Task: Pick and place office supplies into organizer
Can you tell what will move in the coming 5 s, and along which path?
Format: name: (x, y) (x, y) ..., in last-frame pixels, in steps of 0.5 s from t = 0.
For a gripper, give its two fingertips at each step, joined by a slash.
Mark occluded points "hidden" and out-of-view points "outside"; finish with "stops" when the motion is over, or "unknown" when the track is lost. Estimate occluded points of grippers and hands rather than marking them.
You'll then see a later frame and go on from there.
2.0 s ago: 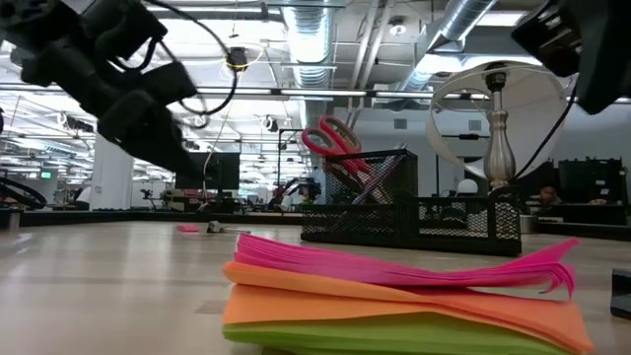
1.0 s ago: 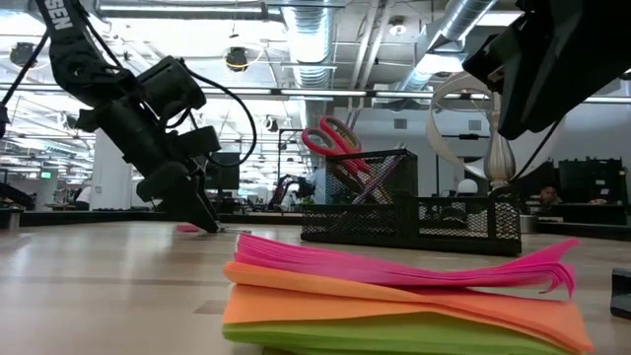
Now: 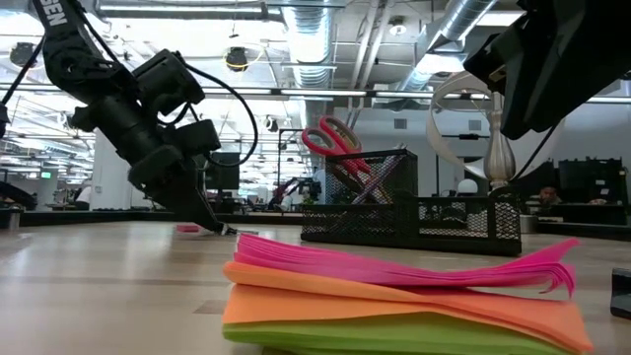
black binder clip: (231, 230) (231, 230) (231, 230) (231, 230) (231, 230) (258, 221) (310, 177) (335, 160) (336, 175) (336, 189) (336, 198)
black mesh desk organizer: (406, 209) (406, 209) (406, 209) (406, 209) (406, 209) (406, 209) (417, 209) stops
robot's left gripper: (218, 228)/(216, 229) (218, 227)/(217, 226) (229, 214)/(237, 208) (231, 245)/(245, 246) (222, 250)/(234, 255) (232, 243)/(240, 245) (313, 169)/(321, 174) (340, 168)/(351, 172) (349, 192)/(373, 201) (307, 119)/(320, 120) (197, 163)/(206, 177)
robot's right gripper: (537, 129)/(515, 135) (537, 129)/(515, 135) (537, 129)/(515, 135) (544, 128)/(521, 134) outside/(600, 103) outside outside outside outside outside outside

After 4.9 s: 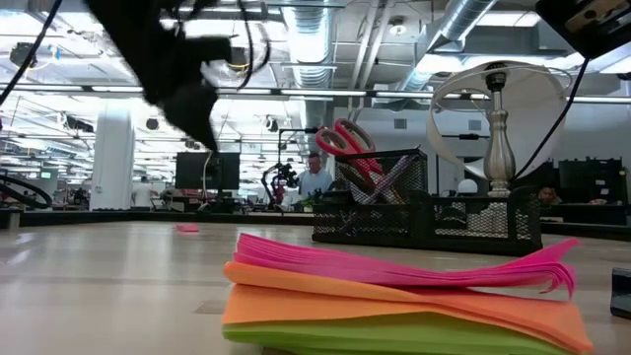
pink eraser: (187, 228) (187, 228) (187, 228) (187, 228) (187, 228) (187, 228) (187, 228) (183, 228) (244, 232) (281, 235) (283, 235)
robot's left gripper: (209, 140)/(218, 151) (182, 221)/(184, 235) (180, 213)/(155, 223) (196, 226)/(167, 236) (182, 237)/(160, 242) (188, 237)/(167, 242) (188, 240)/(166, 243) (179, 243)/(166, 245) (218, 210)/(218, 210) (270, 191)/(270, 191) (284, 231)/(272, 238)
robot's right gripper: outside outside outside/(591, 86) (577, 90)/(544, 99) (589, 89)/(553, 100) (591, 89)/(555, 99) (591, 90)/(554, 99) (542, 100)/(515, 107) (519, 107)/(498, 116) outside outside

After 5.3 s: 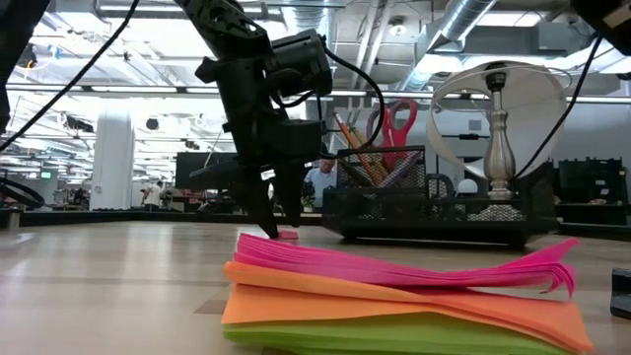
pink eraser: (285, 235) (280, 235) (270, 236) (236, 240) stops
black mesh desk organizer: (434, 203) (438, 204) (441, 207) (451, 206) stops
robot's left gripper: (284, 245)/(261, 256) (261, 262)/(256, 264) (239, 244)/(235, 245) (222, 238)/(221, 238) (246, 203)/(229, 211) (170, 160)/(154, 166) (174, 80)/(172, 88) (198, 186)/(207, 189) (220, 209)/(230, 207) (227, 213)/(242, 211) (235, 246)/(253, 246)

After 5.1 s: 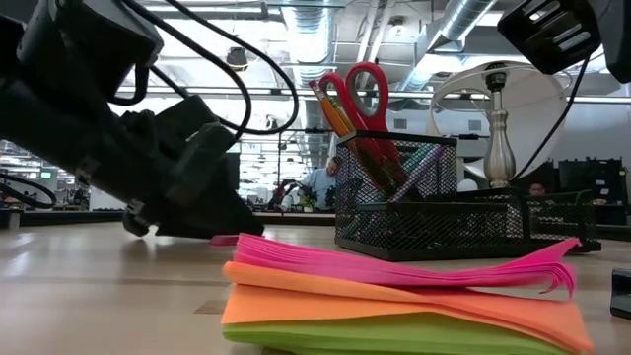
pink eraser: (237, 240) hidden hidden (289, 176) (379, 137) (425, 202) (443, 228) (447, 233) stops
black mesh desk organizer: (451, 206) (451, 206) (451, 206) (451, 206) (455, 206) (467, 207) stops
robot's left gripper: (232, 255)/(251, 254) (232, 258)/(250, 267) (239, 258)/(244, 259) (317, 154)/(321, 152) (407, 136)/(412, 136) (422, 147)/(441, 148) (440, 88)/(460, 87) outside outside (179, 6)/outside (166, 54)/(161, 46)
robot's right gripper: outside outside outside outside outside outside outside outside outside outside (503, 36)/(483, 55)

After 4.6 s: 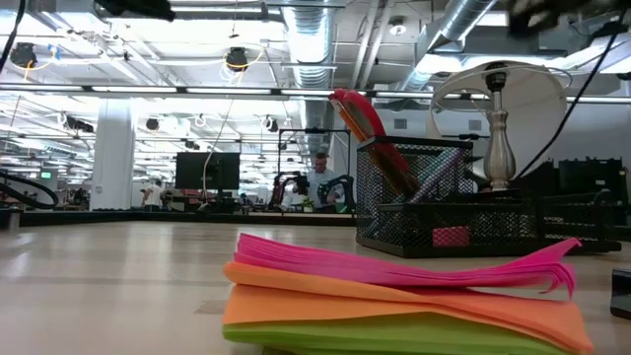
pink eraser: (451, 237) (451, 237) (451, 237) (451, 237) (451, 237) (451, 237) (451, 237) (451, 237) (451, 237) (446, 236) (437, 236)
small black stapler: (625, 294) (625, 294) (625, 294) (625, 294) (625, 294) (625, 294) (614, 292) (580, 176) (509, 117) (442, 169) (428, 191)
robot's left gripper: (176, 16)/(171, 8) (166, 57)/(161, 49) (165, 57)/(161, 47) (165, 57)/(162, 47) (163, 58)/(159, 47) stops
robot's right gripper: outside (499, 35)/(477, 54) (583, 160)/(538, 171) outside/(598, 210) outside/(550, 221) outside/(566, 320) outside outside/(590, 321) (487, 63)/(452, 76) (415, 198)/(410, 181) (412, 201)/(407, 182)

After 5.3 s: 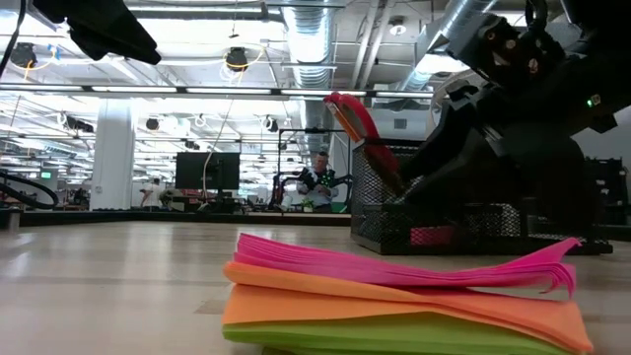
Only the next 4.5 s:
multicolored sticky note pad: (404, 302) (404, 302) (396, 302) (359, 296) (349, 267) (416, 234) (484, 200) (522, 189) (522, 211) (533, 228)
robot's left gripper: (160, 60)/(156, 49) (160, 60)/(156, 49) (160, 60)/(156, 49) (158, 61)/(152, 50) (155, 62)/(149, 50) (155, 62)/(149, 51) (155, 62)/(149, 51) (155, 62)/(148, 52) (151, 63)/(144, 51) (68, 22)/outside
robot's right gripper: (409, 204)/(401, 178) (513, 85)/(434, 97) outside/(460, 252) (484, 350)/(388, 270) (399, 322)/(392, 315) (519, 62)/(516, 62) (523, 152)/(522, 150) (543, 191)/(531, 178) (554, 165)/(534, 145) (585, 18)/(563, 31)

